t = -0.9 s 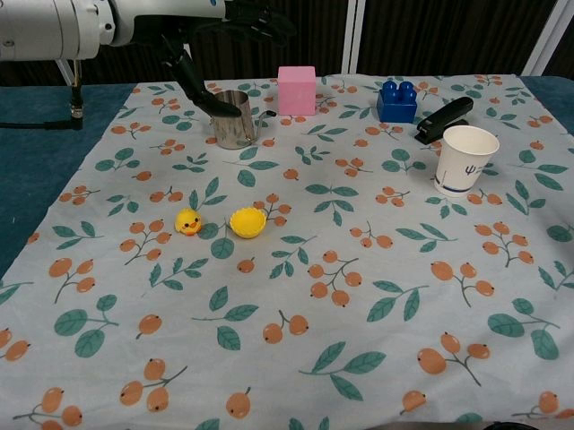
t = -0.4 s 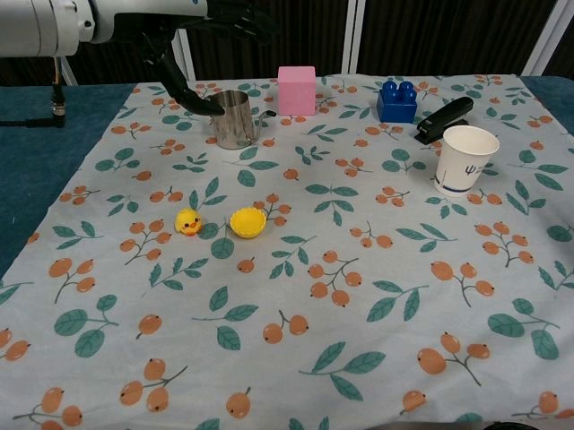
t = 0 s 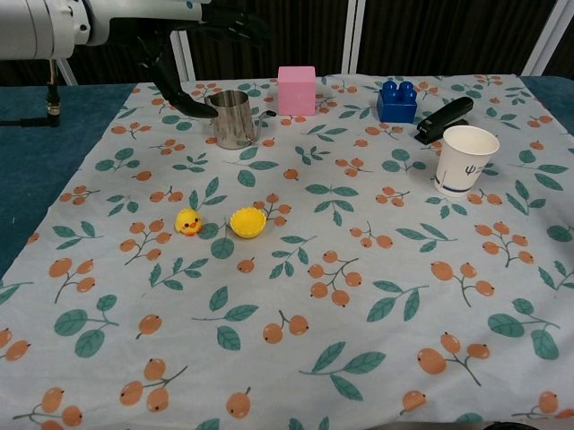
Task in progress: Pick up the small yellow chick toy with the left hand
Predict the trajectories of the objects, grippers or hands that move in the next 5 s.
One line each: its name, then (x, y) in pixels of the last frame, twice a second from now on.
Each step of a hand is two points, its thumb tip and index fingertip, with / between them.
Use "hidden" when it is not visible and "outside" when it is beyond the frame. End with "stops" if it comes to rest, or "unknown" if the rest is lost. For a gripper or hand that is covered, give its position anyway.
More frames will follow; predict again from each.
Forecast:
small yellow chick toy: (188, 222) (188, 222) (188, 222) (188, 222) (188, 222) (187, 223) (189, 213) (211, 182) (230, 202) (244, 215) (248, 219)
five-fingered robot hand: (217, 115)/(261, 46) (147, 164)/(192, 103) (134, 219)/(174, 176) (156, 227)/(185, 196) (173, 229)/(192, 208) (180, 231)/(193, 211) (187, 221)/(196, 204) (210, 190)/(218, 172) (228, 211)/(238, 193) (234, 219)/(258, 187) (201, 162)/(237, 104)

